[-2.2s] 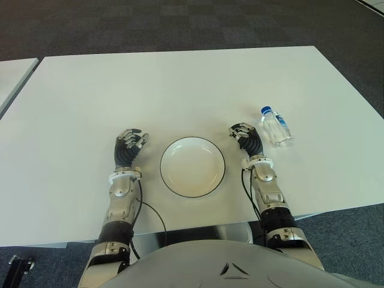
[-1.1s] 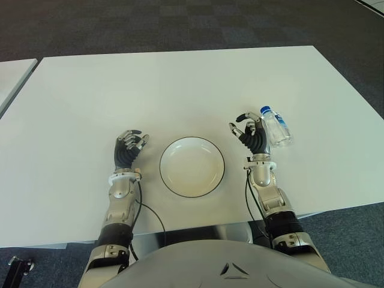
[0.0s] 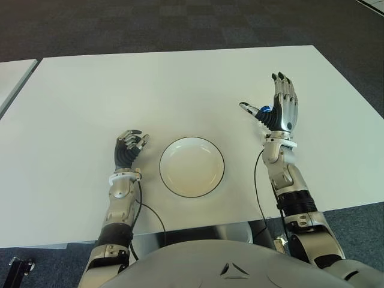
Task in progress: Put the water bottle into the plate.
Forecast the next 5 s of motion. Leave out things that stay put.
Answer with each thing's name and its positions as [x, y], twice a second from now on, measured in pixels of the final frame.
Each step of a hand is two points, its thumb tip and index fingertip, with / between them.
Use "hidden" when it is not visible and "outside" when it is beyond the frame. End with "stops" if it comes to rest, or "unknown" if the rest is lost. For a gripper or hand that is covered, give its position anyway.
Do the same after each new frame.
clear water bottle with blue cap: [277, 127] [277, 127] [277, 127] [276, 127] [276, 127] [275, 127] [276, 127] [276, 128] [277, 127] [281, 125] [285, 124]
right robot hand: [240, 104]/[273, 74] [246, 96]/[280, 75] [250, 100]/[281, 85] [250, 108]/[280, 95] [251, 114]/[279, 101] [251, 120]/[277, 107] [252, 123]/[278, 110] [253, 126]/[279, 111] [255, 123]/[278, 112] [260, 117]/[282, 112] [264, 115]/[287, 112]

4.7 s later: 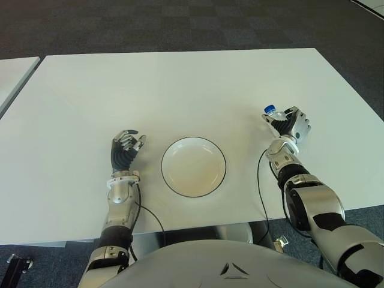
clear water bottle with blue cap: [284, 124] [286, 124] [287, 123] [282, 122] [269, 120] [255, 107] [234, 104] [216, 117] [204, 134] [191, 150] [191, 161]
right robot hand: [263, 116]/[284, 112] [265, 115]/[288, 112] [268, 113]/[291, 112] [265, 111]/[288, 111] [252, 111]/[275, 107] [237, 100]/[261, 90] [216, 103]/[237, 84] [202, 122]/[214, 98] [194, 142]/[198, 115] [186, 162]/[183, 132] [182, 175]/[176, 149]

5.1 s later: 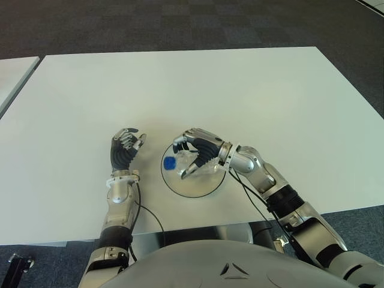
clear water bottle with blue cap: [192, 163] [199, 172] [202, 176] stops
white plate with dark rim: [193, 167] [198, 169] [201, 169] stops
right robot hand: [182, 178]/[175, 152] [190, 187]/[179, 161] [193, 192]/[176, 162] [194, 193]/[172, 159] [188, 187]/[169, 153] [182, 184]/[167, 148] [180, 179]/[167, 141] [188, 169]/[177, 122] [205, 149]/[208, 94] [222, 123]/[241, 76] [228, 121]/[255, 81]

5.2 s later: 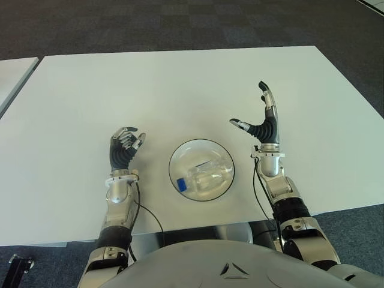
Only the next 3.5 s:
right robot hand: [230, 121]/[260, 83] [233, 127]/[260, 97] [237, 130]/[256, 107] [236, 127]/[248, 119] [237, 129]/[248, 121] [237, 128]/[246, 122] [236, 125]/[242, 122] [237, 122]/[241, 121]

